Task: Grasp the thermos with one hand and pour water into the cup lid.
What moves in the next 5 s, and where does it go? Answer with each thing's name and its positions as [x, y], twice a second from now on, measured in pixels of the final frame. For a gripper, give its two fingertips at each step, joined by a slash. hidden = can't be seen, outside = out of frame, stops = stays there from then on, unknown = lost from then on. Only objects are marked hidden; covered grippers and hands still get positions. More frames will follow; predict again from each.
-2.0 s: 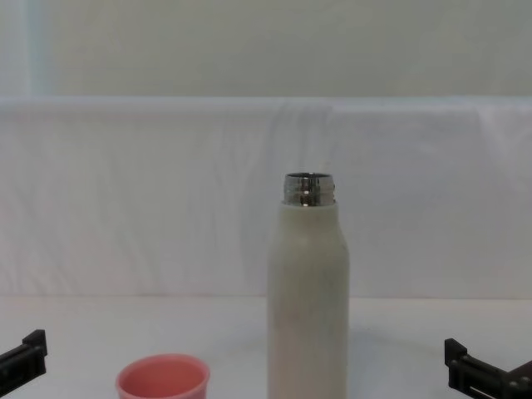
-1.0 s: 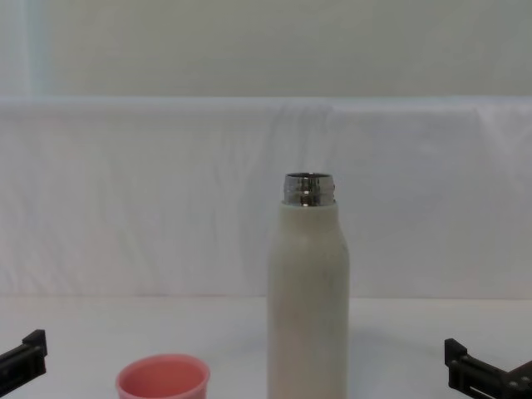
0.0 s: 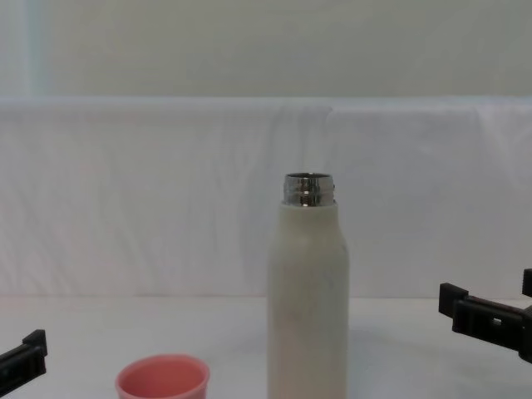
robot's right gripper: [440, 286]/[520, 276] [399, 300]/[469, 282] [369, 330]/[439, 310] [336, 338]/[406, 316] [319, 324]/[386, 306] [302, 321]/[368, 304] [286, 320]/[353, 304] [281, 313]/[347, 298] [273, 306]/[338, 293] [266, 305]/[331, 293] [264, 305]/[329, 293]

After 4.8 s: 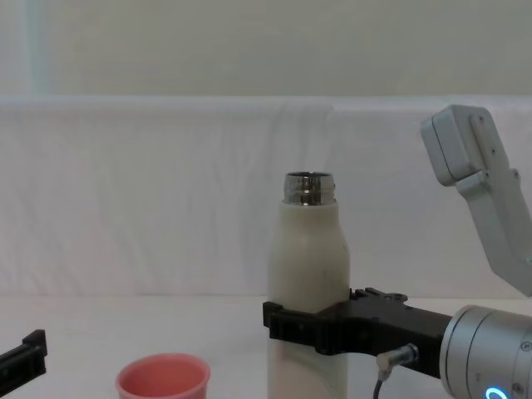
white thermos bottle: [308, 301] [308, 301] [309, 301] [327, 293] [346, 287] [366, 287] [350, 296] [333, 303] [320, 313] [314, 318] [313, 319]
robot's right gripper: [264, 305]/[329, 293] [266, 305]/[328, 293] [266, 306]/[329, 293] [273, 295]/[336, 283] [306, 279]/[369, 257] [319, 292]/[379, 252] [314, 315]/[363, 255] [297, 324]/[336, 254] [289, 339]/[322, 263] [292, 350]/[317, 270] [293, 353]/[312, 272]

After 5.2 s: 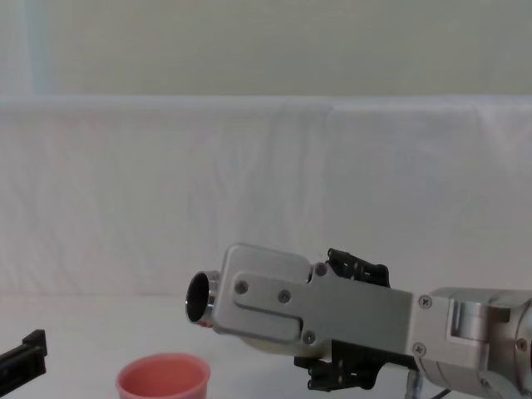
white thermos bottle: [313, 320] [311, 320] [307, 318] [304, 315] [305, 316] [305, 315] [303, 313] [300, 312] stops
robot's right gripper: [295, 354]/[312, 272] [296, 352]/[309, 271] [290, 353]/[302, 271] [289, 351]/[299, 269] [291, 350]/[299, 269] [295, 350]/[301, 269] [293, 348]/[298, 268] [289, 347]/[293, 267] [289, 346]/[292, 265] stops

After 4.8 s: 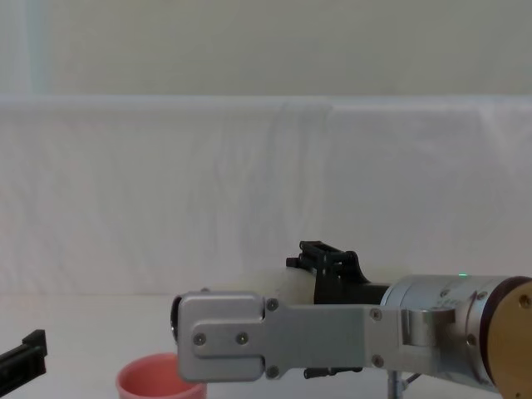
white thermos bottle: [298, 309] [298, 308] [298, 308] [298, 310] [298, 311] [298, 308] [299, 306] [327, 288] [360, 270] [403, 258] [389, 267]
robot's right gripper: [289, 345]/[290, 264] [289, 343]/[289, 262] [290, 343]/[289, 262] [291, 346]/[290, 265] [290, 345]/[289, 264] [291, 343]/[289, 262] [291, 342]/[290, 261] [294, 323]/[308, 241] [333, 295]/[371, 220] [359, 269]/[418, 222] [352, 268]/[414, 241]

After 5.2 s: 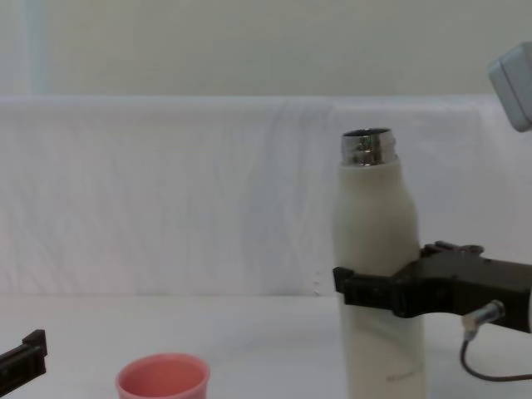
white thermos bottle: [379, 273] [331, 284] [314, 287] [304, 291] [305, 294] [305, 296] [304, 299] stops
robot's right gripper: [335, 271]/[396, 251] [291, 281]/[351, 271] [268, 288]/[328, 277] [261, 294]/[322, 281] [263, 298]/[324, 285] [261, 301]/[321, 287] [262, 308]/[323, 294] [263, 310]/[323, 296] [261, 310]/[325, 295] [261, 310]/[325, 295] [269, 312]/[333, 296]

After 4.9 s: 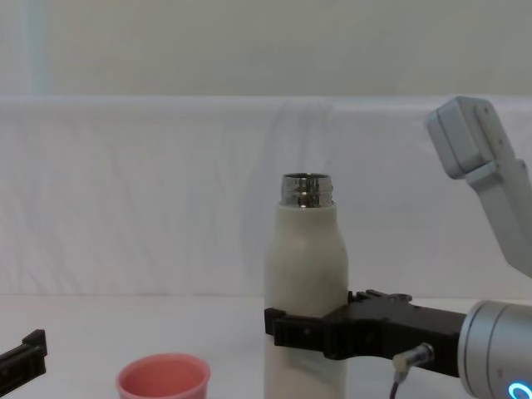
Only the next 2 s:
robot's right gripper: [265, 313]/[329, 297] [282, 310]/[347, 295] [335, 325]/[401, 308] [350, 352]/[418, 333] [345, 359]/[413, 341]

